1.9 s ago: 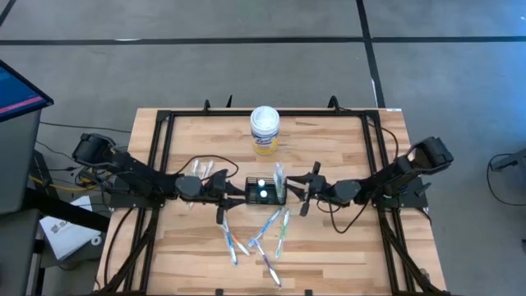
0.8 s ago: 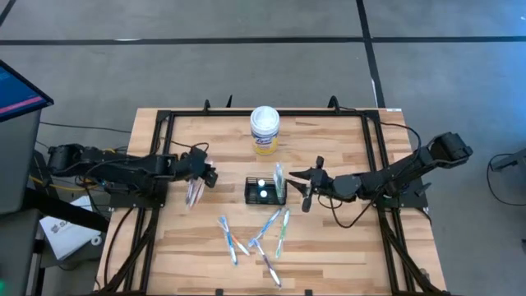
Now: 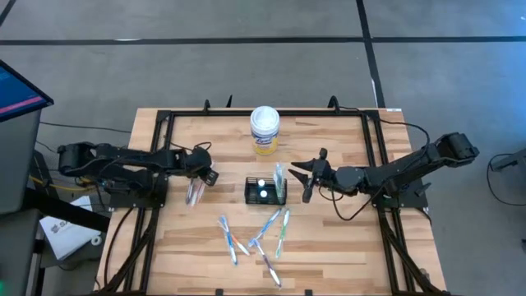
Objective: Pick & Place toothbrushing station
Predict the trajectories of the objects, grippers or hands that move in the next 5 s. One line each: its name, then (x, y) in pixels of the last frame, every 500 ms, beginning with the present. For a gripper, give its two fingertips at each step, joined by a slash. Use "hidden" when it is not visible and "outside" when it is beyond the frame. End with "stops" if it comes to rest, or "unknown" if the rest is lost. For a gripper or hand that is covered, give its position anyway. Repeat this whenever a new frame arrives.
clear-wrapped pale toothbrush: (203, 183) (205, 180) (206, 177) (222, 173) (231, 170) (240, 169) (250, 168) (252, 168) (253, 173) (255, 178) (256, 180)
clear-wrapped grey toothbrush: (192, 182) (187, 176) stops
robot's left gripper: (206, 169)/(210, 171) (211, 171)/(211, 171) (214, 167)/(214, 167) (232, 164)/(232, 164) (241, 161)/(241, 161) (250, 159)/(251, 159) (257, 162)/(257, 162) (256, 164)/(256, 164) (257, 168)/(257, 169) (259, 171)/(259, 173) (259, 171)/(260, 174)

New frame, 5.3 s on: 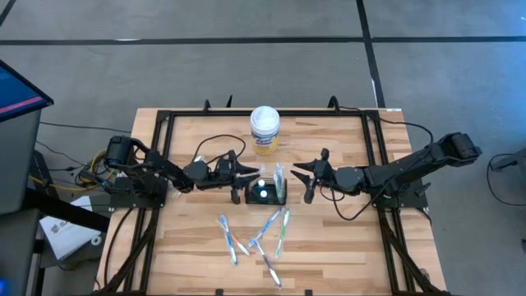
clear-wrapped grey toothbrush: (185, 173) (185, 173) (185, 173) (185, 173) (185, 173) (185, 173) (185, 173) (186, 175) (187, 177) (190, 175) (199, 172)
robot's left gripper: (259, 171)/(260, 175) (259, 169)/(260, 177) (241, 165)/(243, 171) (215, 158)/(219, 162) (201, 156)/(205, 158) (193, 158)/(198, 161) (190, 161)/(195, 164) (191, 164)/(194, 167) (192, 165)/(192, 166) (194, 166)/(194, 166) (206, 163)/(206, 163)

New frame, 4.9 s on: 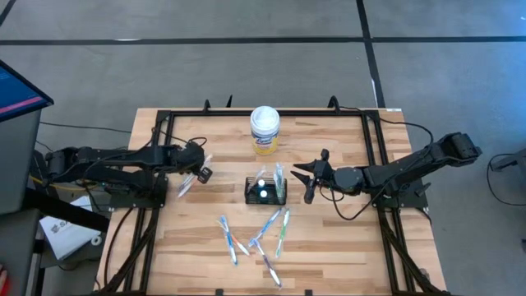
clear-wrapped grey toothbrush: (195, 173) (217, 171) (231, 180) (232, 181) (239, 183) (247, 185) (253, 186) stops
robot's left gripper: (203, 164)/(203, 164) (221, 168)/(221, 168) (230, 176)/(230, 176) (229, 178)/(229, 178) (235, 182)/(235, 182) (247, 186)/(247, 186) (251, 186)/(251, 186) (253, 188)/(253, 188) (255, 192)/(255, 192) (255, 190)/(255, 190) (253, 182)/(254, 189)

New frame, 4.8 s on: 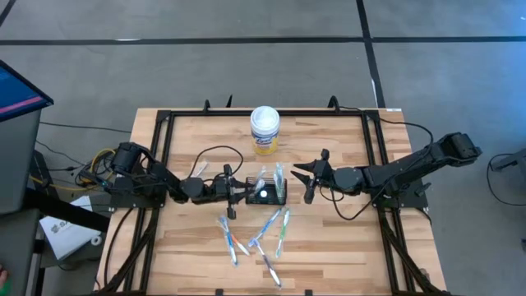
clear-wrapped cream toothbrush: (192, 179) (192, 179) (192, 179) (192, 179) (192, 179) (192, 179) (192, 179) (192, 179) (192, 180) (192, 180) (209, 176)
robot's left gripper: (255, 186)/(255, 191) (243, 176)/(245, 183) (226, 165)/(229, 171) (217, 162)/(221, 167) (211, 161)/(215, 165) (200, 163)/(205, 167) (197, 166)/(203, 171) (194, 170)/(200, 175) (196, 172)/(198, 174) (197, 173)/(197, 173) (214, 172)/(214, 172)

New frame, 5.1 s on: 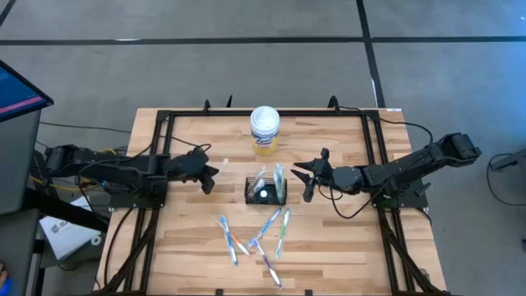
clear-wrapped cream toothbrush: (213, 175) (227, 171) (240, 170) (246, 171) (249, 178) (252, 182) (255, 185) stops
robot's left gripper: (219, 171)/(219, 171) (233, 164)/(233, 164) (242, 165)/(242, 165) (248, 166)/(248, 166) (250, 175)/(250, 175) (253, 180)/(253, 180) (255, 183)/(255, 183) (257, 187)/(257, 187) (255, 188)/(255, 188) (252, 189)/(252, 189) (248, 187)/(248, 192)

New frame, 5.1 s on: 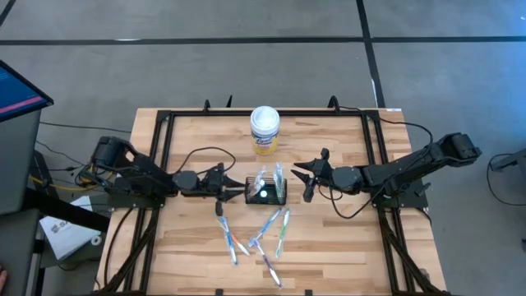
robot's left gripper: (245, 186)/(245, 191) (232, 196)/(232, 199) (225, 206)/(225, 209) (221, 212)/(220, 217) (220, 209)/(219, 215) (220, 209)/(219, 215) (221, 211)/(219, 217) (222, 214)/(221, 218) (223, 215)/(223, 216) (221, 219)/(220, 222) (223, 214)/(223, 217)

